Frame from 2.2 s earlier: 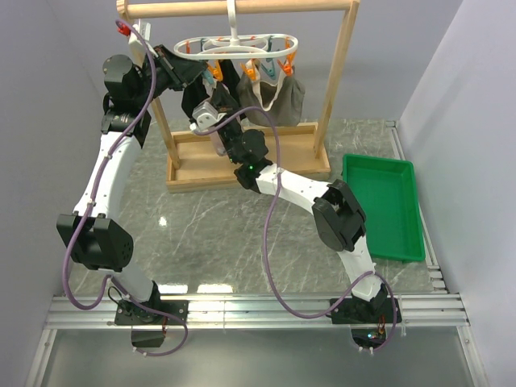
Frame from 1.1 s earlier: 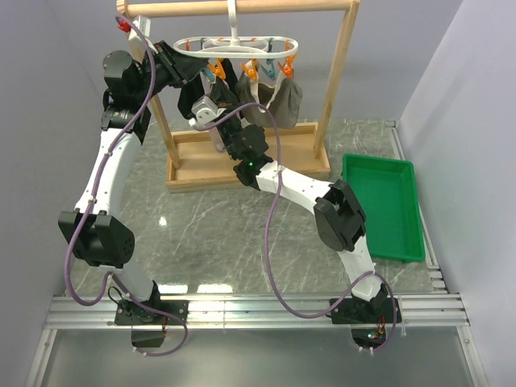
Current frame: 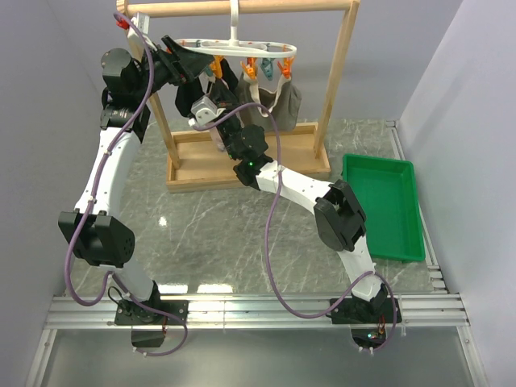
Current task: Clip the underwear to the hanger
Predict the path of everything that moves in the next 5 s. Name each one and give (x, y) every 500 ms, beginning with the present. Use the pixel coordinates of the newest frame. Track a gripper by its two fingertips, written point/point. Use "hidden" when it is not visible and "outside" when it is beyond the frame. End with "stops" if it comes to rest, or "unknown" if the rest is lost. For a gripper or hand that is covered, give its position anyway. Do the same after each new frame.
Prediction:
pink underwear: (216, 118) (216, 120) (211, 125) (212, 126) (212, 127) (209, 126) (208, 124) (209, 126) (208, 128) (214, 130) (217, 134)
robot's left gripper: (199, 60)/(212, 56) (194, 61)/(210, 57) (178, 79)/(194, 74) (173, 116)/(190, 110) (196, 142)/(212, 142) (205, 151)/(223, 150) (199, 164)/(222, 161) (207, 154)/(218, 152) (218, 156)/(218, 156) (222, 141)/(222, 141) (224, 139)/(224, 139)
robot's right gripper: (216, 77)/(216, 77) (214, 83)/(214, 83) (206, 99)/(214, 93) (211, 135)/(228, 120) (259, 151)/(277, 140) (260, 159)/(277, 152) (260, 160)/(276, 154) (262, 160)/(277, 154) (258, 161)/(269, 160) (246, 167)/(253, 176) (233, 156)/(235, 170)

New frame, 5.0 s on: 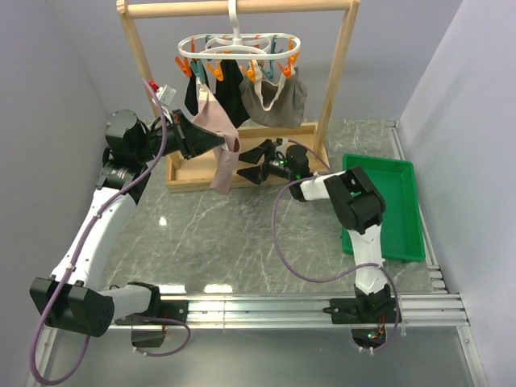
pink underwear: (217, 134) (216, 135) (215, 135) (213, 135) (210, 139) (217, 138) (212, 139) (216, 140) (226, 138) stops
gray underwear: (274, 98) (273, 98) (273, 98) (273, 98) (273, 96) (288, 91) (274, 95) (278, 95) (286, 94) (277, 98) (275, 99)
robot's left gripper: (224, 139)/(224, 139) (225, 142)/(225, 142) (225, 150)/(225, 150) (225, 159)/(225, 159) (206, 154)/(206, 154) (190, 145)/(190, 145) (185, 147)/(192, 145) (179, 143)/(190, 144) (195, 126)/(204, 131) (209, 126)/(216, 130) (233, 126)/(242, 129)
robot's right gripper: (235, 157)/(237, 171) (210, 159)/(207, 175) (209, 144)/(204, 161) (206, 138)/(201, 148) (225, 134)/(225, 134) (238, 121)/(238, 121) (228, 144)/(228, 144) (239, 155)/(239, 155) (237, 145)/(237, 145) stops

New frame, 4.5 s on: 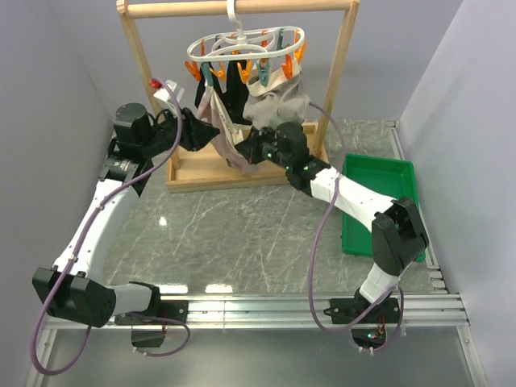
pink underwear: (226, 135) (227, 137) (229, 138) (231, 139) (231, 139) (230, 138) (225, 132) (219, 128) (209, 131) (208, 136) (206, 126)
gray underwear: (277, 98) (275, 99) (274, 100) (273, 101) (273, 101) (274, 100) (281, 96) (283, 100) (280, 109) (286, 112) (279, 103)
robot's left gripper: (212, 126)/(219, 130) (233, 124)/(242, 127) (233, 128)/(243, 130) (237, 127)/(246, 128) (238, 126)/(248, 128) (243, 129)/(243, 129) (225, 124)/(225, 124) (224, 138)/(224, 138) (216, 133)/(216, 133) (199, 127)/(199, 127) (201, 128)/(201, 128)
robot's right gripper: (236, 146)/(236, 146) (237, 140)/(237, 140) (237, 139)/(237, 139) (234, 139)/(234, 139) (234, 140)/(234, 140) (233, 140)/(233, 140) (236, 140)/(244, 137) (239, 166)/(254, 168) (248, 190)/(256, 191) (255, 193)/(267, 190) (248, 183)/(261, 185)

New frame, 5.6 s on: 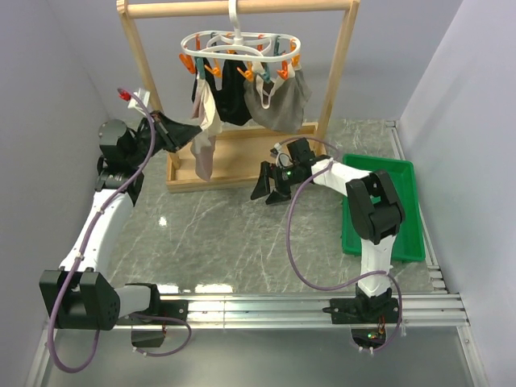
pink underwear: (206, 128) (201, 131) (203, 127) (207, 128) (215, 123) (217, 123) (219, 123) (220, 125) stops
robot's left gripper: (199, 128)/(199, 128) (180, 128)/(180, 128) (183, 138)/(183, 138) (182, 132)/(186, 129) (183, 130)/(188, 128) (181, 128)/(192, 128) (228, 112)/(240, 126) (244, 85)/(258, 96) (247, 75)/(258, 83) (255, 76)/(259, 78) (254, 75)/(257, 77)
robot's right gripper: (252, 198)/(266, 203) (261, 199)/(274, 197) (262, 193)/(274, 188) (258, 173)/(270, 167) (250, 148)/(261, 144) (254, 155)/(265, 150) (266, 139)/(281, 128) (268, 97)/(285, 84) (263, 93)/(277, 85) (264, 77)/(277, 72) (264, 69)/(277, 66)

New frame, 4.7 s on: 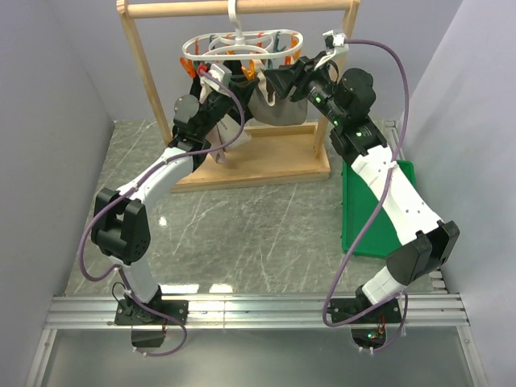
robot's left gripper: (255, 76)/(259, 78) (254, 76)/(257, 78) (253, 76)/(257, 79) (254, 78)/(257, 81) (254, 79)/(257, 82) (253, 78)/(257, 81) (254, 79)/(257, 82) (253, 80)/(256, 83) (253, 82)/(256, 85) (254, 82)/(257, 85) (252, 84)/(257, 90)
robot's right gripper: (265, 71)/(278, 67) (256, 73)/(270, 68) (244, 68)/(262, 60) (240, 69)/(258, 63) (240, 75)/(259, 68) (240, 75)/(265, 65) (235, 81)/(252, 74) (238, 79)/(255, 75) (235, 73)/(251, 69) (236, 68)/(245, 66) (243, 64)/(244, 64)

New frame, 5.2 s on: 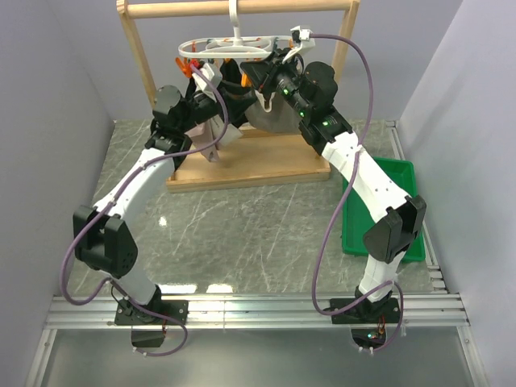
robot's left gripper: (250, 89)/(256, 97) (232, 123)/(235, 142) (240, 122)/(239, 148) (241, 123)/(236, 147) (241, 120)/(236, 144) (235, 126)/(231, 142) (236, 124)/(228, 150) (234, 115)/(227, 141) (227, 132)/(227, 134) (227, 136)/(227, 136) (231, 133)/(231, 133)

